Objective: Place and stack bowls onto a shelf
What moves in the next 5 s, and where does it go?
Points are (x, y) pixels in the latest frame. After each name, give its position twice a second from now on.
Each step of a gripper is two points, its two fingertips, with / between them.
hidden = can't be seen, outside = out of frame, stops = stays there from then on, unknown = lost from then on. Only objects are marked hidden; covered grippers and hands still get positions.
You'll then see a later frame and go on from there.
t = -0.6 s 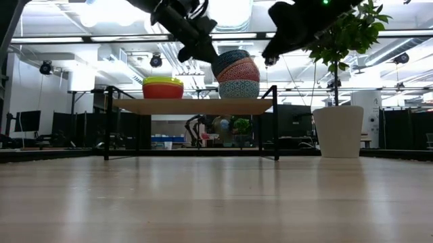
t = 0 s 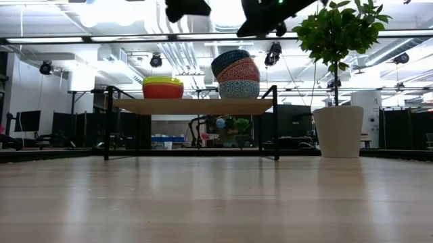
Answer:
robot's left gripper: (208, 14)/(209, 12) (188, 25)/(188, 23) (194, 51)/(195, 51) (211, 68)/(212, 68) (216, 66)/(217, 66) (210, 68)/(211, 68) (206, 39)/(207, 38) (159, 9)/(157, 6) (128, 38)/(126, 35) (116, 35)/(114, 33) (99, 31)/(96, 28)
robot's right gripper: (237, 33)/(237, 33) (237, 53)/(237, 53) (247, 45)/(247, 45) (263, 66)/(263, 66) (256, 71)/(256, 71) (253, 75)/(253, 75) (239, 44)/(239, 44) (250, 36)/(250, 36) (300, 49)/(300, 49) (334, 50)/(334, 51) (337, 60)/(337, 61)

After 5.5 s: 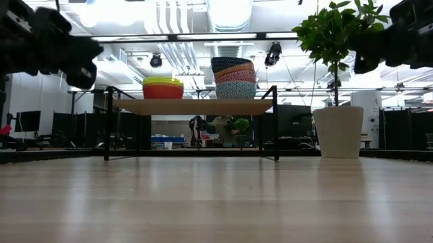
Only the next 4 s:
robot's left gripper: (100, 48)/(97, 46) (100, 56)/(98, 53) stops
robot's right gripper: (344, 49)/(344, 49) (339, 74)/(339, 74) (338, 78)/(338, 78) stops

